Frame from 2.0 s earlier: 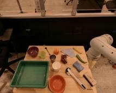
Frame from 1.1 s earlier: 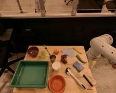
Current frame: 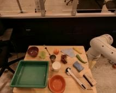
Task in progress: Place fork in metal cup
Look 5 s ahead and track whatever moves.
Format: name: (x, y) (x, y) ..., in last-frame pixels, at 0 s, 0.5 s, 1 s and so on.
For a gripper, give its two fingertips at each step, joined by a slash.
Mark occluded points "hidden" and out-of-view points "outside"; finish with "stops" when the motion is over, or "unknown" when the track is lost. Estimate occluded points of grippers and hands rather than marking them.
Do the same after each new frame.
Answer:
robot's right gripper: (90, 68)/(86, 55) (90, 68)/(86, 55) (90, 68)/(86, 55) (87, 69)/(80, 57) (83, 70)/(71, 61) (83, 70)/(71, 61) (78, 67)/(66, 59) (71, 61)/(59, 55) (66, 56)/(54, 52) (63, 54)/(52, 49) (63, 54)/(52, 49)

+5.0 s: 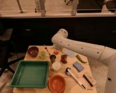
robot's right gripper: (63, 54)/(52, 49) (61, 50)/(50, 47) (57, 47)/(45, 46) (54, 47)/(43, 47) (51, 46)/(41, 47) (52, 47)/(41, 47) (53, 48)/(44, 48) (53, 49)/(43, 50) (53, 49)/(43, 51) stops

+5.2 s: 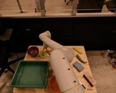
dark-handled fork: (47, 50) (47, 50) (47, 50) (47, 50) (48, 50) (49, 50) (48, 49) (47, 47) (46, 46) (46, 47) (47, 48)
robot's right gripper: (53, 50)/(43, 51) (53, 51)/(44, 52) (53, 51)/(44, 52) (50, 52)/(47, 52) (49, 52)/(48, 52) (49, 51)/(48, 51) (48, 50)/(47, 50) (47, 48)/(46, 48) (46, 47)/(46, 47) (46, 47)/(45, 47) (46, 48)/(45, 48)

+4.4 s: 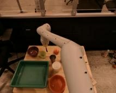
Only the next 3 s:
dark-handled fork: (46, 46) (47, 47) (48, 49) (50, 50) (50, 50) (50, 53) (51, 55)
robot's right gripper: (46, 47)/(45, 47) (46, 48)/(45, 48) (48, 49)/(47, 49) (50, 50)/(49, 50) (50, 50)/(49, 50) (50, 52)/(50, 52) (50, 55)/(49, 55)

